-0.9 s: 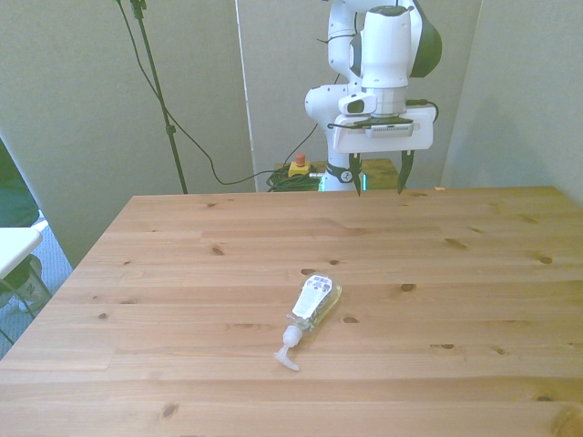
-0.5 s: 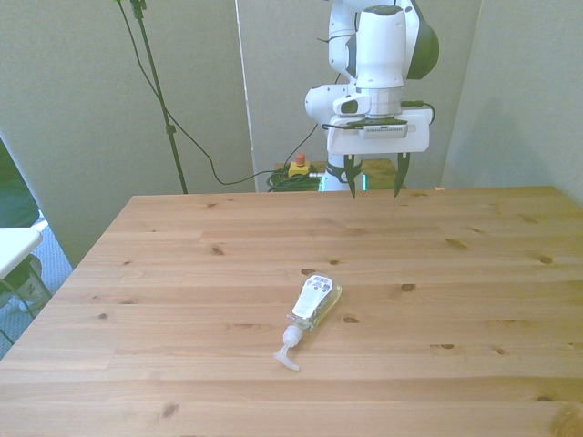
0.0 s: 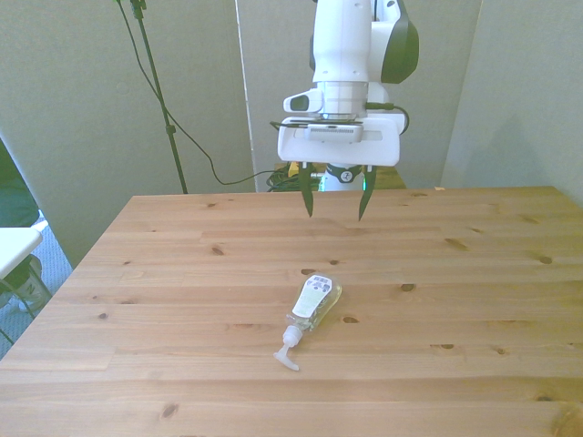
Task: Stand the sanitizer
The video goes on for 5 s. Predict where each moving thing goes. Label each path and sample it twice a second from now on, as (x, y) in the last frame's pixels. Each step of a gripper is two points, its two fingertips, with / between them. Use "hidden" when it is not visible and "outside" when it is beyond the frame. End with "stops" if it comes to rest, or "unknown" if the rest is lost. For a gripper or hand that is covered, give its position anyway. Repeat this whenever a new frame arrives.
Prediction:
clear sanitizer pump bottle: (309, 314) (309, 314) (309, 314) (309, 314) (306, 314) (311, 312) (321, 308) (335, 296) (346, 279) stops
robot gripper: (311, 217)/(359, 220) (270, 290)/(321, 305) (265, 335)/(315, 355) (260, 345)/(309, 366) (264, 347)/(298, 364) (275, 340)/(299, 352) (288, 324)/(308, 334) (305, 295)/(322, 302) (323, 257)/(338, 264) (327, 252)/(340, 259) (326, 252)/(341, 259)

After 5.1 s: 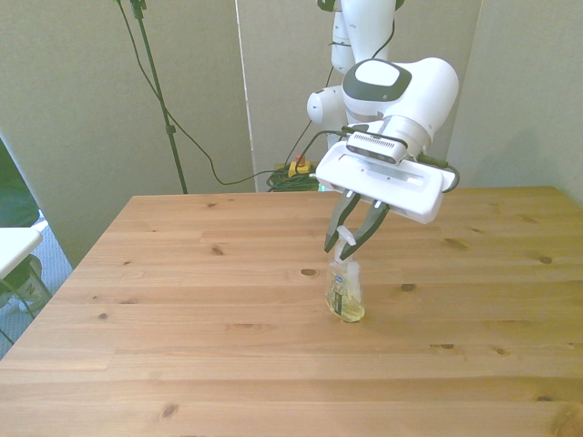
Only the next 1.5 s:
robot gripper: (326, 252)/(342, 259) (326, 252)/(360, 269) (343, 245)/(384, 259) (356, 239)/(404, 252)

